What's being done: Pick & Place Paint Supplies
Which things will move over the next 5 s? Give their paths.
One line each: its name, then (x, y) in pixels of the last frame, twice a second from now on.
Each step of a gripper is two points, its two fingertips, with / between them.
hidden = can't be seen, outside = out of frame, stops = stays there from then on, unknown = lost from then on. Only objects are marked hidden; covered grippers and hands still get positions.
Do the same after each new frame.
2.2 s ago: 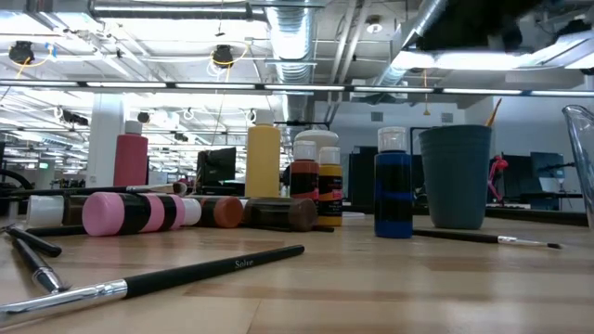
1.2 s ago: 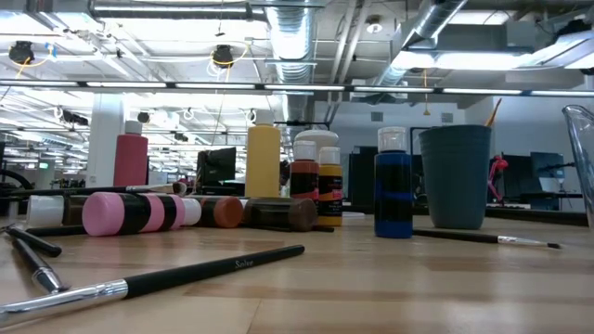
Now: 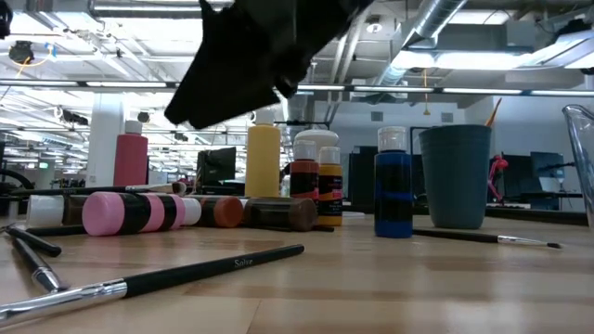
large black brush with pale bristles: (91, 190) (91, 190) (91, 190) (91, 190) (78, 203) (65, 215) (58, 223) stops
robot's right gripper: (170, 126)/(193, 131) (167, 135)/(187, 139) (169, 156)/(189, 156) (165, 170)/(187, 170) (159, 170)/(182, 170) (158, 169)/(181, 169) (157, 168)/(180, 169) (160, 166)/(182, 166) (178, 103)/(194, 111) (177, 104)/(194, 113) (170, 93)/(188, 104)

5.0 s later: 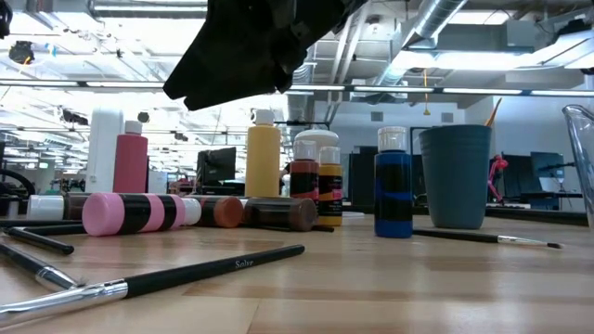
robot's left gripper: outside outside outside outside (162, 1)/outside (176, 99)/(168, 90) (163, 159)/(153, 156) (166, 182)/(154, 185) (163, 202)/(151, 206) (164, 207)/(154, 210) (164, 207)/(154, 211)
robot's right gripper: (170, 93)/(188, 104) (167, 85)/(185, 98) (158, 73)/(177, 89) (149, 46)/(165, 70) outside/(207, 15) (222, 13)/(226, 37) (251, 46)/(253, 65) (278, 54)/(272, 72) (279, 67)/(272, 84) stops

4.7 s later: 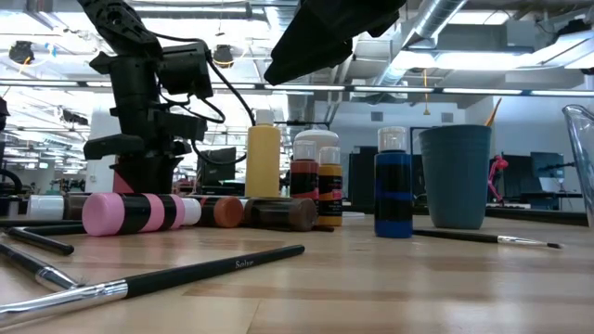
large yellow paint bottle: (263, 164) (269, 165) (276, 166) (283, 167) stops
robot's left gripper: (164, 207)/(154, 210) (160, 215)/(149, 219) (156, 216)/(153, 217) (145, 204)/(144, 204) (151, 148)/(151, 148) (178, 44)/(178, 44) outside outside outside outside outside
robot's right gripper: (276, 64)/(269, 81) (276, 64)/(269, 81) (276, 65)/(269, 81) (279, 49)/(269, 69) outside/(256, 21) outside/(236, 31) outside outside outside outside outside

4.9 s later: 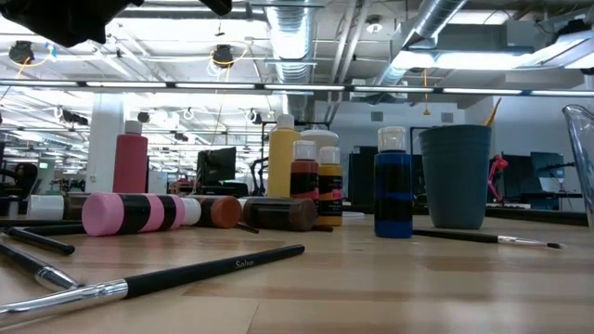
robot's right gripper: outside outside outside outside outside outside outside outside outside outside (420, 44)/(420, 44)

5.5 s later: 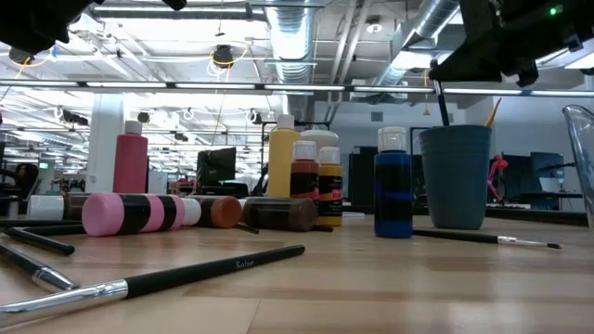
robot's right gripper: (431, 77)/(431, 77) (431, 79)/(433, 80) (429, 75)/(433, 77) (412, 16)/(421, 21) outside outside outside (536, 80)/(520, 100) (483, 166)/(481, 164) (521, 210)/(518, 205) (516, 228)/(518, 224)

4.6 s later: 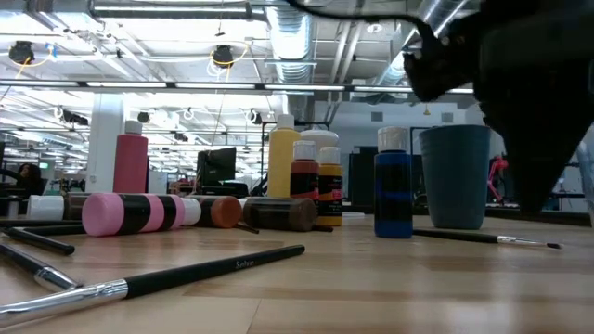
thin black brush with silver ferrule: (479, 238) (479, 238) (479, 238) (479, 238) (463, 227) (435, 169) (420, 108) hidden hidden hidden hidden
robot's right gripper: (519, 214)/(518, 210) (522, 228)/(523, 224) (553, 259)/(552, 253) (530, 264)/(532, 260) (527, 260)/(527, 260) (481, 186)/(481, 186) (415, 54)/(415, 54) outside outside outside outside

